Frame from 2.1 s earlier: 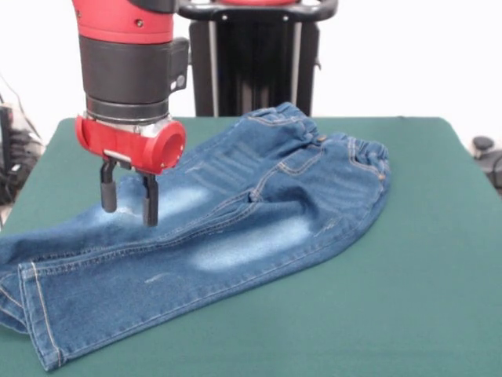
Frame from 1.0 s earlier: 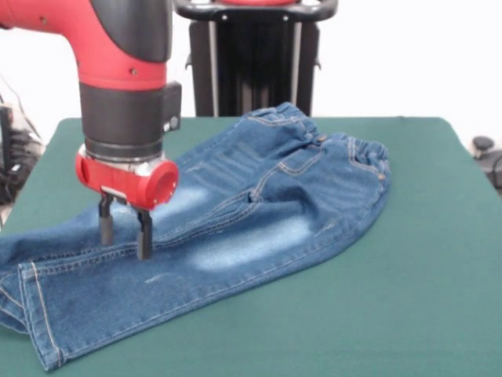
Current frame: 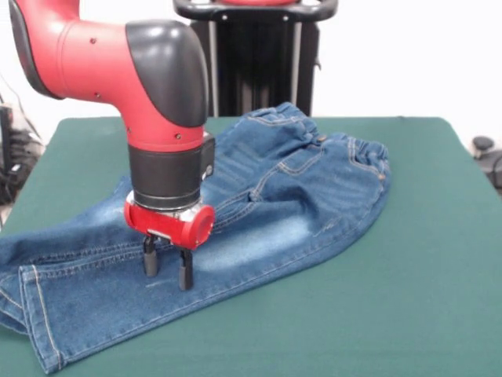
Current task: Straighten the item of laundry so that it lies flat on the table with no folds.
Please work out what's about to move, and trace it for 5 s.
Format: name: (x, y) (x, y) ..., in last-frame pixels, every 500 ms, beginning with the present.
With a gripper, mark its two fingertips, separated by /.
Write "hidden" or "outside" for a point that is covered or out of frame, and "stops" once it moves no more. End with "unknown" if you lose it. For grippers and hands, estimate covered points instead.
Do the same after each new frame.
blue denim jeans: (198, 229) (197, 230) (192, 237) (190, 243) (192, 250) (199, 256) (210, 258) (216, 253) stops
gripper: (180, 288)/(155, 278) (179, 291)/(154, 281) (169, 308)/(147, 300) (158, 324)/(142, 320) (161, 346)/(148, 345) (175, 373)/(162, 373) outside (279, 373)/(247, 368) (274, 354)/(243, 347) (266, 354)/(235, 347) (253, 369)/(219, 360)

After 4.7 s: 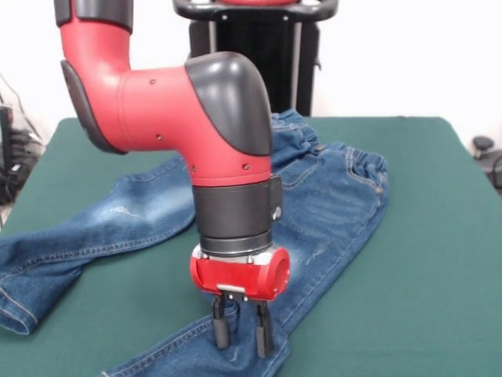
blue denim jeans: (214, 251) (214, 253) (211, 254) (207, 254) (205, 254) (204, 254) (202, 254) stops
gripper: (263, 356)/(231, 349) (250, 372)/(215, 363) (235, 375)/(200, 365) (211, 375)/(176, 365) outside/(165, 367) outside/(157, 374) outside/(146, 365) (111, 330)/(80, 313) (47, 293)/(13, 273) (36, 280)/(2, 259) (42, 276)/(12, 255)

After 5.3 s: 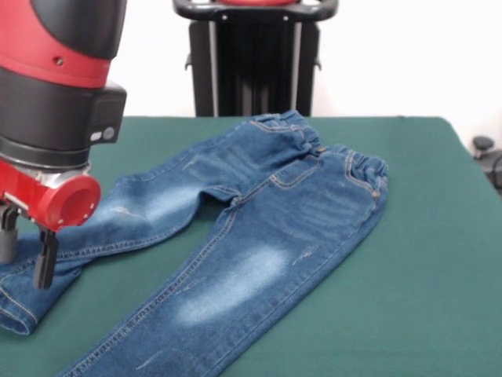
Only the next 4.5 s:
blue denim jeans: (199, 254) (199, 254) (199, 255) (199, 255) (199, 256) (198, 257) (196, 258) (195, 260) (191, 262) (186, 268)
gripper: (34, 283)/(7, 263) (11, 285)/outside (10, 291)/outside (55, 317)/(32, 300) (58, 336)/(35, 319) (57, 338)/(33, 321) (44, 352)/(14, 337) (37, 358)/(2, 345) (30, 367)/outside outside

